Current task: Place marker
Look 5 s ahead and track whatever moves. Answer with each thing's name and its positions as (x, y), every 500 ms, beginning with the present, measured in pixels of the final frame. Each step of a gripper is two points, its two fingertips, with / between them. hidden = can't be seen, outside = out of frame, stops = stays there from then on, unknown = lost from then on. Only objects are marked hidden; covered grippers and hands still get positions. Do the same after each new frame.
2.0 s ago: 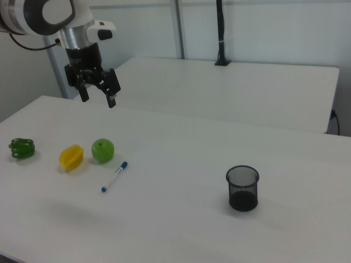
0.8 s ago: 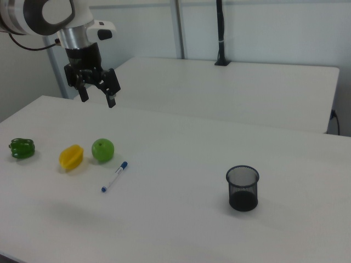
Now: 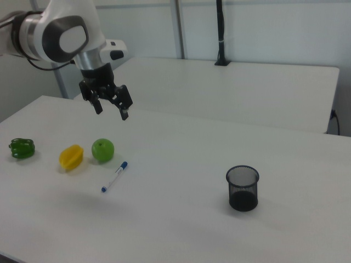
blue and white marker: (115, 177) (115, 177) (115, 177) (115, 177) (115, 177) (115, 177) (116, 177) (118, 176) (121, 172) (125, 168) (135, 155)
gripper: (125, 118)/(102, 113) (133, 134)/(111, 129) (137, 147)/(114, 142) (132, 157)/(112, 154) (127, 167)/(113, 166) (128, 171)/(116, 170) (124, 172)/(119, 172) (123, 172)/(119, 172) (125, 175)/(119, 174) (126, 174)/(123, 173) (142, 150)/(138, 150)

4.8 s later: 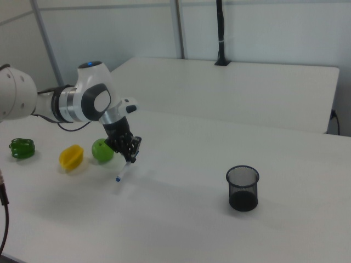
blue and white marker: (127, 166) (146, 141) (166, 124) (190, 127) (217, 134) (237, 143) (244, 154) (245, 163) (244, 172) (242, 180) (242, 181)
gripper: (134, 162)/(130, 162) (154, 137)/(150, 136) (174, 118)/(170, 117) (200, 111)/(195, 109) (222, 120)/(217, 118) (251, 136)/(246, 135) (254, 147)/(249, 145) (255, 156)/(250, 154) (255, 158)/(249, 156) (260, 159)/(242, 153) (264, 152)/(234, 144)

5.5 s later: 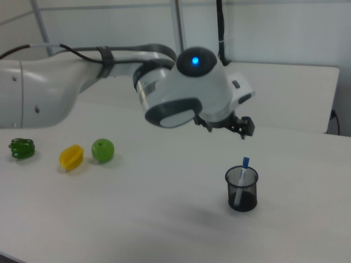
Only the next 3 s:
gripper: (245, 136)/(214, 130) (211, 125)/(187, 107) (165, 112)/(146, 94) (122, 93)/(104, 81) (116, 92)/(94, 84) (127, 92)/(100, 88) (126, 95)/(99, 92)

